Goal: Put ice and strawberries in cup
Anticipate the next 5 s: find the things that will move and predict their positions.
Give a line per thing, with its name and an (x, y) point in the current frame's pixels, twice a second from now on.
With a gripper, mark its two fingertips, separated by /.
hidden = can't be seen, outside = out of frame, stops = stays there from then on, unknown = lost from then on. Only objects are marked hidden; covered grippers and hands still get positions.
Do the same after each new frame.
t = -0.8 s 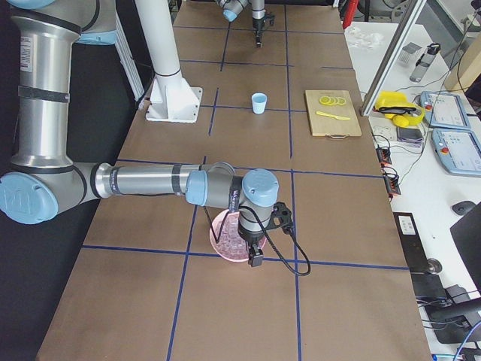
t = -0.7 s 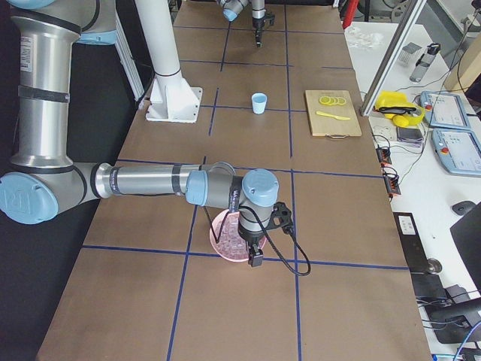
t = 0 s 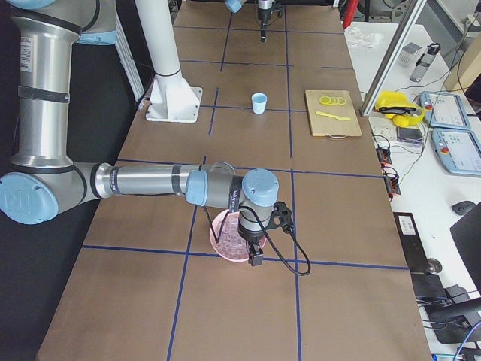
small red strawberry: (263, 41) (262, 53) (261, 66) (259, 77) (257, 89) hidden hidden hidden hidden hidden hidden
right gripper: (263, 41)/(262, 39) (263, 54)/(262, 52) (262, 66)/(261, 64) (260, 78)/(259, 76) (257, 90)/(257, 87) (258, 93)/(256, 89) (262, 74)/(261, 70) (268, 46)/(267, 43) (272, 24)/(271, 21) outside outside

